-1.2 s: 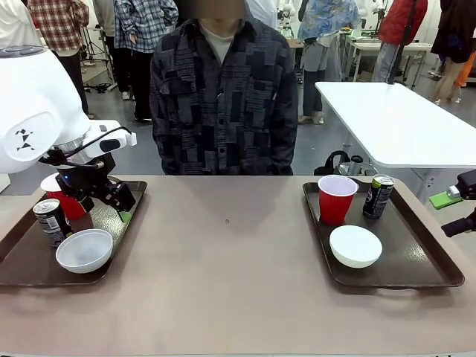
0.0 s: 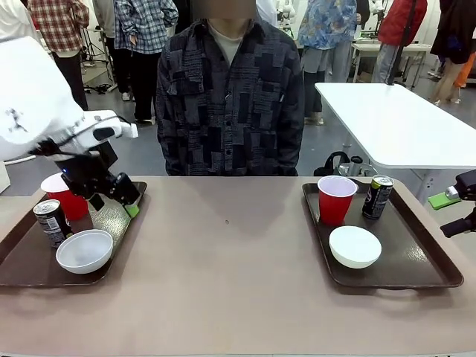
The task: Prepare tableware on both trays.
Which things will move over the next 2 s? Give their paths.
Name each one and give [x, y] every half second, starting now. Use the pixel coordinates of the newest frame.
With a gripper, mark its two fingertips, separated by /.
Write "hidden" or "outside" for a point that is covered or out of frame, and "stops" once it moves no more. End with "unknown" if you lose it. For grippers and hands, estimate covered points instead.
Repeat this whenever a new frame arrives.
robot's left gripper: [135, 211]/[104, 206] [80, 161]/[67, 185] [43, 169]/[31, 200] [33, 166]/[22, 196] [34, 168]/[22, 198]

